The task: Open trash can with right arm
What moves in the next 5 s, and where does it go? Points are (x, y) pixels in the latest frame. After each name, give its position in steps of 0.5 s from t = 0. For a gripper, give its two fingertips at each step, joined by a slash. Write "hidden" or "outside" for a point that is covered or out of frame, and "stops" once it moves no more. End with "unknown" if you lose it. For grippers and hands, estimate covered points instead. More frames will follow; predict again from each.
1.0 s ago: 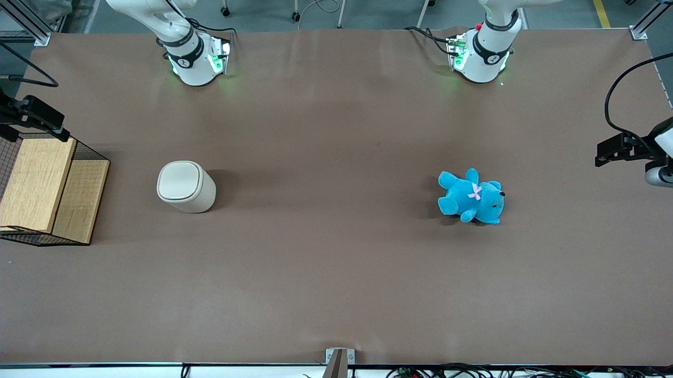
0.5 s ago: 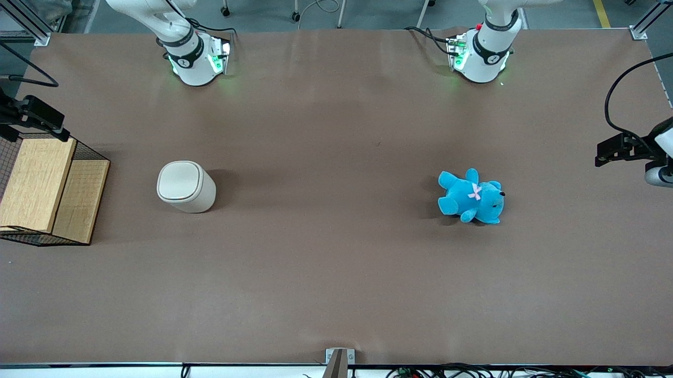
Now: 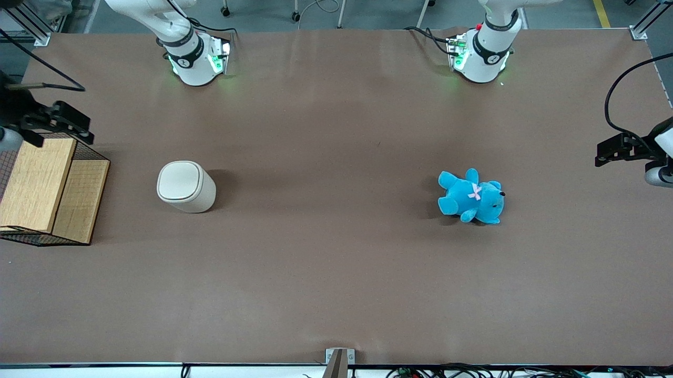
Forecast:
gripper: (46, 144)/(91, 141) (75, 159)/(114, 155) (97, 163)/(133, 158) (133, 162)/(138, 159) (162, 177)/(162, 177) (176, 183)/(177, 182) (184, 184)/(184, 183) (185, 184)/(186, 183) stops

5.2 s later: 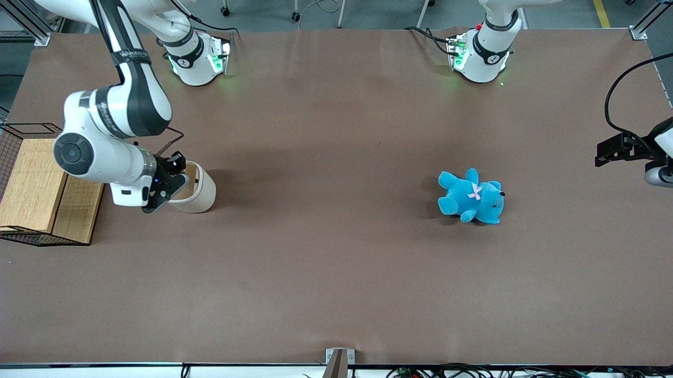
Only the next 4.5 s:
gripper: (178, 178)/(183, 173) (153, 177)/(165, 166) (102, 184)/(134, 159) (72, 176)/(112, 157) (36, 161)/(83, 157) outside/(42, 158) (7, 158)/(54, 159) (12, 156)/(58, 157) stops

